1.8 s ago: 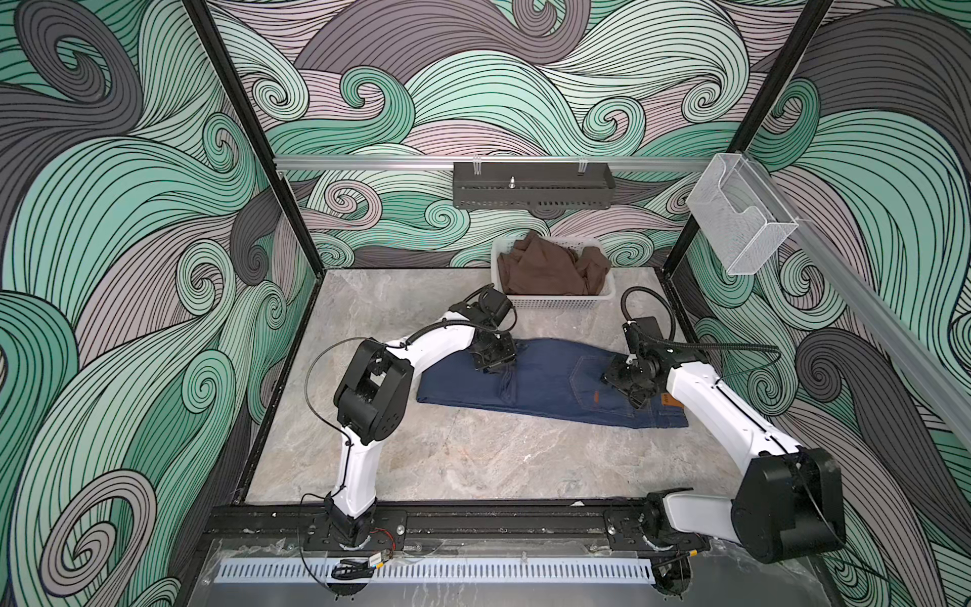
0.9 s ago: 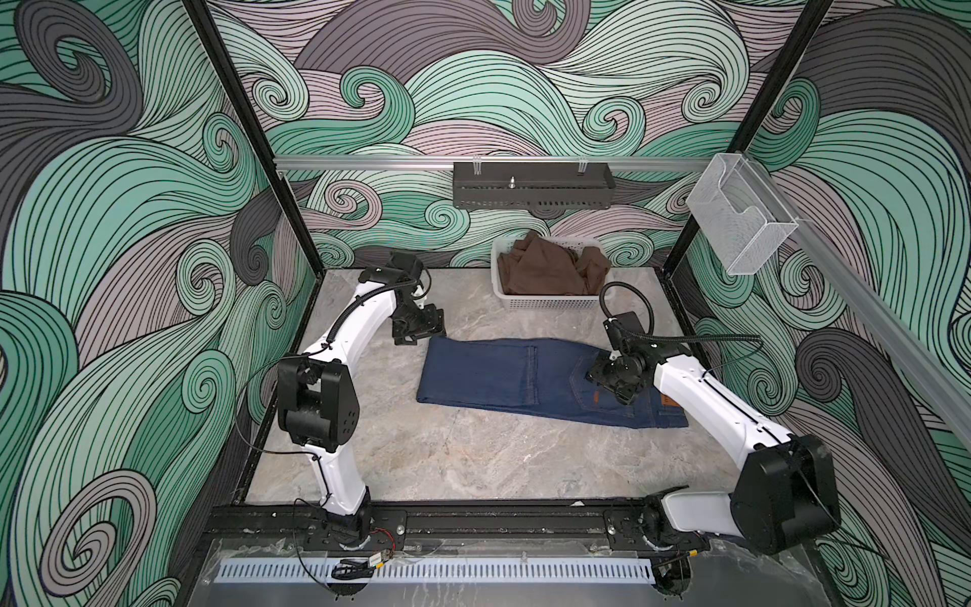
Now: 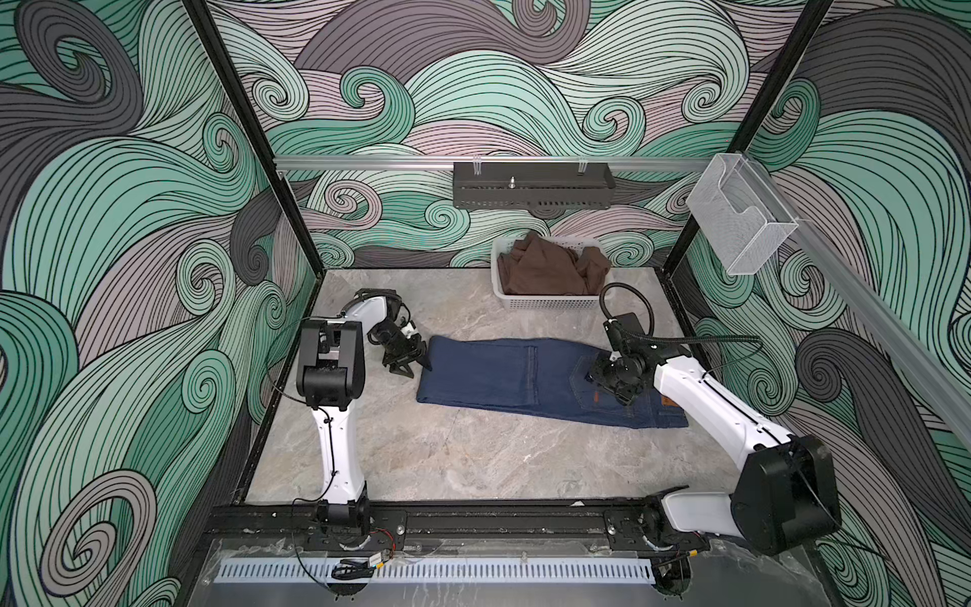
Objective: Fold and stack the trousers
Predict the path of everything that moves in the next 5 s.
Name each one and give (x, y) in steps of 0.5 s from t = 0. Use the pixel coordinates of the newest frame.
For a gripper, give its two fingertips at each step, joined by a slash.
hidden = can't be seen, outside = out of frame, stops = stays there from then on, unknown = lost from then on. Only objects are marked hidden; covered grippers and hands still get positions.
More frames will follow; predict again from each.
blue jeans: (548, 381) (548, 381) (548, 381) (539, 379) (500, 377) (481, 375) (471, 373) (477, 374) (487, 378) (497, 382) (506, 385)
left gripper: (411, 376)/(431, 367) (420, 379)/(434, 375) (425, 378)/(431, 376) (417, 371)/(422, 370) (379, 365)/(385, 363) (362, 357)/(369, 355) (358, 351)/(365, 350) (380, 351)/(386, 350) (434, 361)/(440, 360) (489, 370)/(495, 370) (533, 380)/(539, 380)
right gripper: (589, 378)/(622, 404) (590, 378)/(622, 405) (590, 378)/(622, 405) (591, 379)/(624, 407) (594, 377)/(622, 404) (588, 378)/(611, 402) (580, 381)/(600, 400) (575, 387)/(589, 399) (572, 388)/(585, 398) stops

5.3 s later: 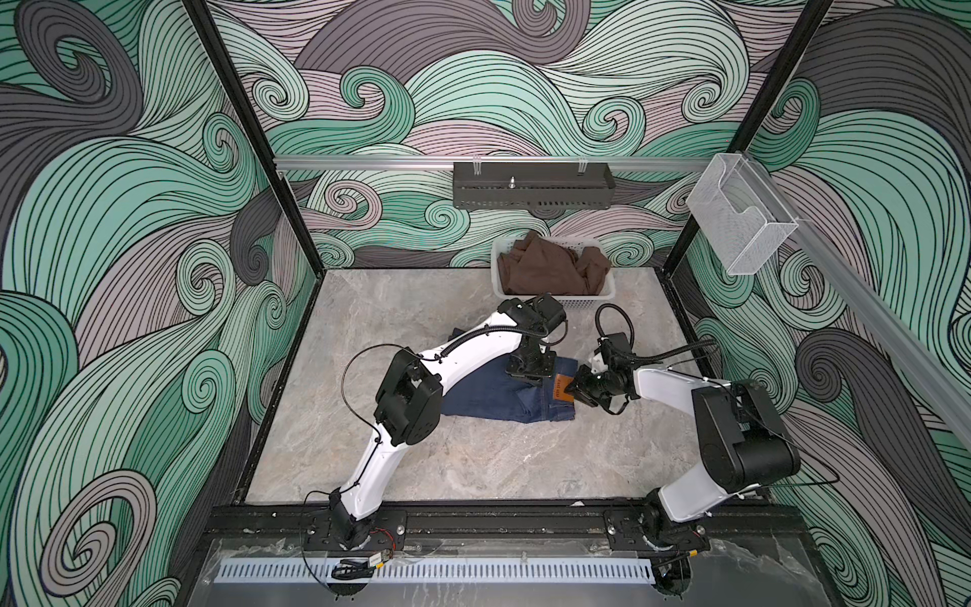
left gripper: (536, 384)/(542, 384) (546, 384)/(552, 384) (551, 388)/(558, 388) (545, 386)/(569, 385) (515, 363)/(549, 363) (480, 365)/(513, 364) (446, 379)/(476, 376) (448, 360)/(479, 356) (448, 366)/(476, 361) (436, 381)/(468, 374) (434, 388)/(464, 383)
right gripper: (567, 388)/(578, 398) (567, 388)/(578, 398) (567, 388)/(578, 398) (570, 387)/(580, 400) (572, 368)/(586, 382) (573, 373)/(587, 385) (573, 390)/(586, 399) (562, 361)/(575, 370) (565, 377)/(576, 386) (560, 407)/(572, 415) (563, 403)/(574, 411)

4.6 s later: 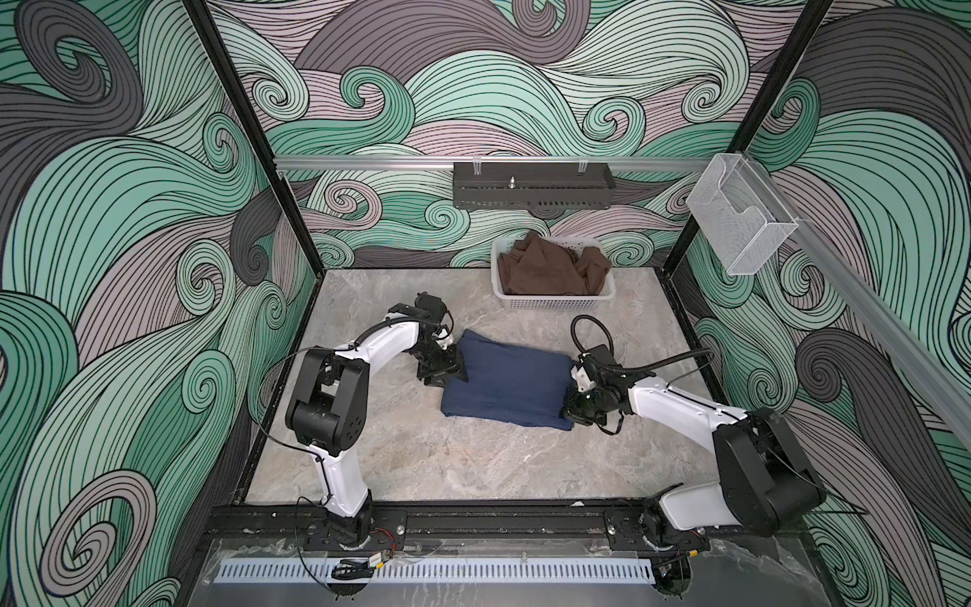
blue jeans: (508, 381) (508, 381) (505, 379) (486, 379) (471, 378) (472, 378) (470, 376) (457, 368) (437, 349) (411, 330) (390, 319)
left gripper: (434, 385)/(466, 379) (434, 389)/(464, 384) (432, 387)/(460, 384) (414, 375)/(445, 371) (407, 371)/(443, 368) (441, 397)/(482, 397) (443, 395)/(484, 395) (431, 386)/(472, 384) (411, 369)/(451, 364) (385, 350)/(422, 341) (356, 329)/(390, 320)
right gripper: (561, 413)/(572, 420) (564, 400)/(574, 407) (557, 396)/(569, 404) (543, 381)/(551, 396) (536, 376)/(543, 399) (548, 404)/(565, 435) (545, 404)/(562, 434) (538, 400)/(556, 431) (531, 392)/(549, 422) (526, 388)/(544, 417) (520, 383)/(538, 411)

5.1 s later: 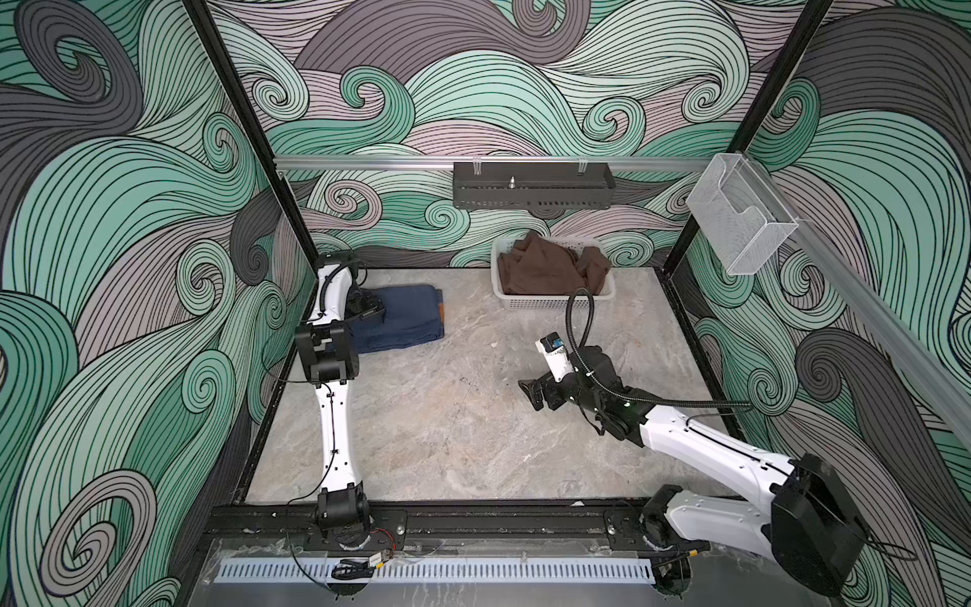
blue jeans: (387, 317) (387, 317) (387, 317) (387, 317) (387, 317) (387, 316) (385, 314) (374, 300) stops
left gripper: (350, 325)/(384, 316) (368, 335)/(406, 323) (382, 357)/(419, 340) (381, 348)/(416, 332) (370, 326)/(402, 317) (376, 341)/(416, 331) (379, 357)/(414, 346) (368, 330)/(399, 323) (358, 328)/(390, 321) (354, 335)/(379, 327) (352, 364)/(373, 354)
right gripper: (519, 382)/(537, 410) (518, 381)/(537, 409) (517, 382)/(536, 410) (516, 384)/(536, 413) (514, 384)/(534, 413) (514, 384)/(532, 413) (516, 387)/(534, 416) (518, 387)/(537, 416) (519, 388)/(538, 417) (548, 361)/(558, 391) (601, 363)/(600, 390)

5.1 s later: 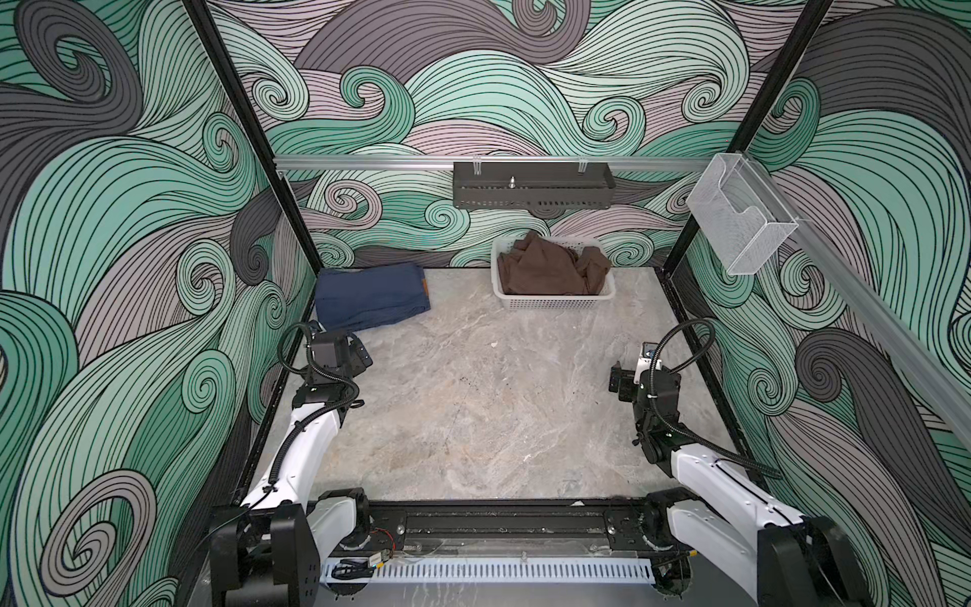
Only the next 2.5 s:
left gripper: (352, 370)/(372, 361) (346, 373)/(366, 369) (350, 373)/(370, 370) (372, 371)/(387, 368) stops
right gripper: (613, 366)/(610, 392) (616, 361)/(611, 385) (607, 351)/(604, 373) stops

